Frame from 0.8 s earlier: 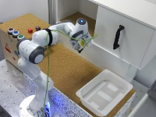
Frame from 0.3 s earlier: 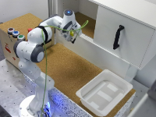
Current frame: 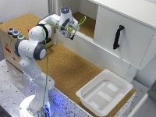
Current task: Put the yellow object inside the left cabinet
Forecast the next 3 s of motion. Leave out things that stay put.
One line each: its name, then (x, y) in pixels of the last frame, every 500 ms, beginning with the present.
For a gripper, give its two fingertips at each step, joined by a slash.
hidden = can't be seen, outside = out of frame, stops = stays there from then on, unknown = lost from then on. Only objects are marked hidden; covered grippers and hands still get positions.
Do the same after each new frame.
small yellow object: (70, 30) (69, 24) (69, 23) (69, 22) stops
gripper: (72, 28)/(70, 27) (71, 23)/(68, 22) (72, 21)/(69, 20) (72, 20)/(69, 19) (72, 21)/(69, 20) (73, 22)/(69, 20) (73, 20)/(66, 16)

